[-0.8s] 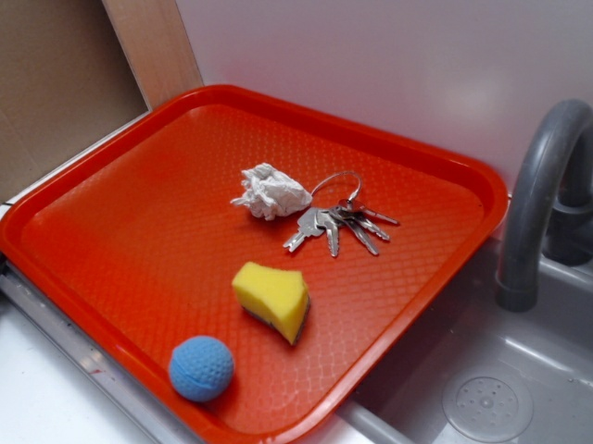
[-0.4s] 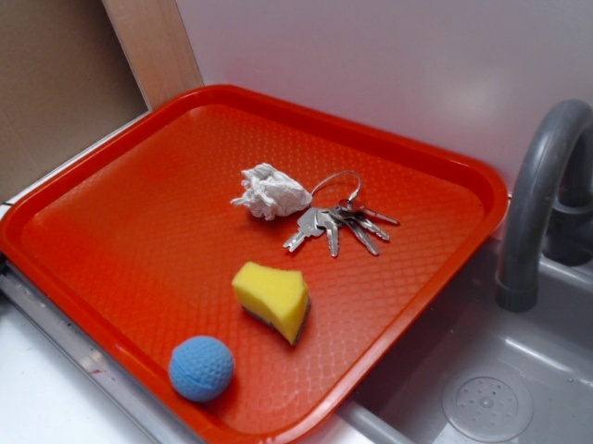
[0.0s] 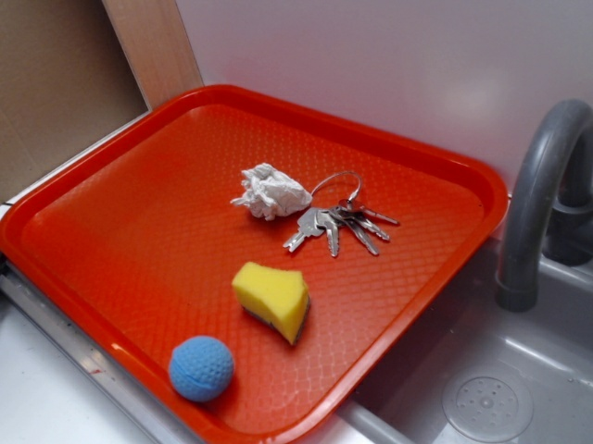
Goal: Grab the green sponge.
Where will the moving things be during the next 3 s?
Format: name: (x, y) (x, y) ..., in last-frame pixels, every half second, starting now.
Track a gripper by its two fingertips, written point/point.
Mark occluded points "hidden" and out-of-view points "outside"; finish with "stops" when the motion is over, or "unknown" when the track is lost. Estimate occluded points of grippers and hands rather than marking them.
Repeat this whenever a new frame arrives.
yellow sponge with green pad: (272, 300) (272, 300) (272, 300) (276, 299) (281, 298) (247, 239) (154, 113)
blue dimpled ball: (201, 368) (201, 368) (201, 368) (206, 366) (213, 364) (219, 364) (220, 368)
black robot gripper: outside outside (230, 266)/(275, 183) (243, 286)/(283, 213) (264, 318)/(295, 262) (238, 277)/(261, 225) (154, 150)/(162, 106)

